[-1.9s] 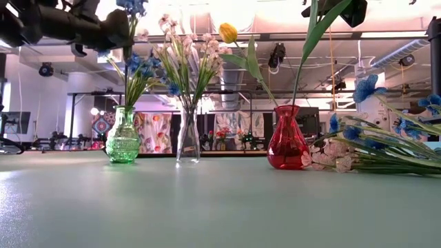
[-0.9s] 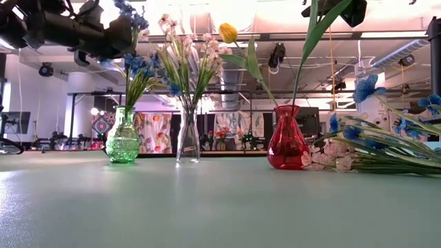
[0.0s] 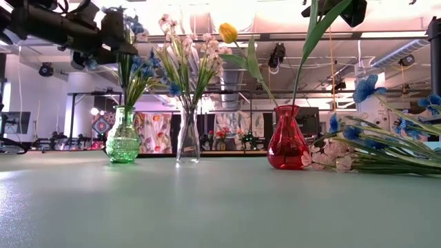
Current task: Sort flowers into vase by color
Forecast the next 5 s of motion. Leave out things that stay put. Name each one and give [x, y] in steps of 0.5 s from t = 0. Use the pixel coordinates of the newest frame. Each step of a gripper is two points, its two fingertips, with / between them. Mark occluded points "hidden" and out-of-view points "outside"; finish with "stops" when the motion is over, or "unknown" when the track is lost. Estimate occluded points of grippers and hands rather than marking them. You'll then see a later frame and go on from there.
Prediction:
blue flower bunch: [124, 65] [117, 81] stops
robot's left gripper: [127, 58]/[137, 52] [119, 62]/[132, 57] [111, 54]/[120, 45] [99, 41]/[107, 31] [96, 26]/[104, 14] [95, 24]/[102, 11] [95, 24]/[102, 10] [95, 23]/[101, 10] [95, 23]/[102, 10] [101, 19]/[106, 3] outside
robot's right gripper: outside/[303, 15] outside/[303, 15] outside/[303, 15] outside/[305, 15] outside/[328, 29] outside/[349, 20] outside outside outside/[329, 8] outside outside/[382, 12]

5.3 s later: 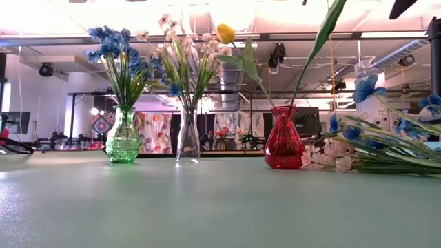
blue flower bunch: [394, 127] [394, 127] [394, 127] [394, 127] [394, 127] [394, 127] [394, 127] [398, 114] [405, 92] [412, 71] hidden
robot's right gripper: outside/[394, 15] outside outside outside outside outside outside outside outside outside outside

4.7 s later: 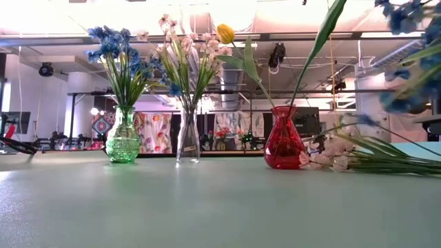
blue flower bunch: [415, 62] hidden hidden hidden hidden hidden hidden hidden hidden [132, 34] [127, 42]
robot's left gripper: outside outside outside outside outside outside outside outside [133, 8]/[133, 8] [131, 49]/[131, 49] [126, 50]/[126, 50]

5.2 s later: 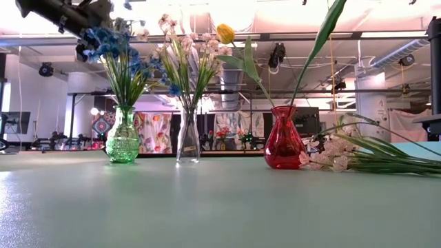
blue flower bunch: [125, 45] [124, 50] [123, 56] [122, 61] [121, 63] [121, 65] [121, 67] [121, 70] [121, 72] stops
robot's left gripper: [126, 54]/[126, 54] [128, 59]/[128, 59] [130, 60]/[130, 60] [130, 66]/[130, 66] [128, 64]/[130, 61] [127, 62]/[130, 55] [125, 62]/[130, 50] [122, 52]/[128, 37] [117, 60]/[124, 47] [113, 51]/[120, 38] [104, 50]/[110, 35]

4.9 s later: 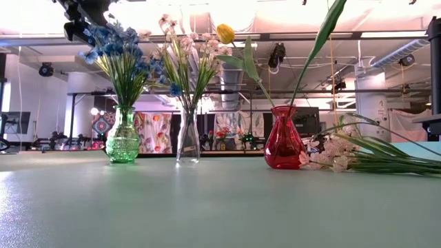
robot's left gripper: [105, 53]/[111, 38] [105, 32]/[110, 16] [119, 26]/[129, 17] [129, 58]/[137, 50] [129, 38]/[136, 29] outside [105, 17]/outside [78, 47]/[88, 39] [94, 68]/[104, 63] [98, 65]/[108, 59] [107, 74]/[121, 65]

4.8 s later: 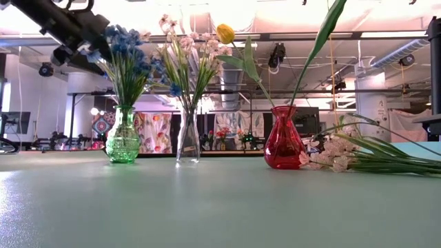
robot's left gripper: [104, 74]/[117, 66] [109, 73]/[123, 65] [110, 76]/[123, 69] [116, 73]/[118, 71] [115, 77]/[116, 76] [116, 81]/[118, 80] [108, 72]/[114, 67] [92, 67]/[103, 56] [102, 74]/[115, 63] [115, 80]/[127, 69] [120, 77]/[123, 75]

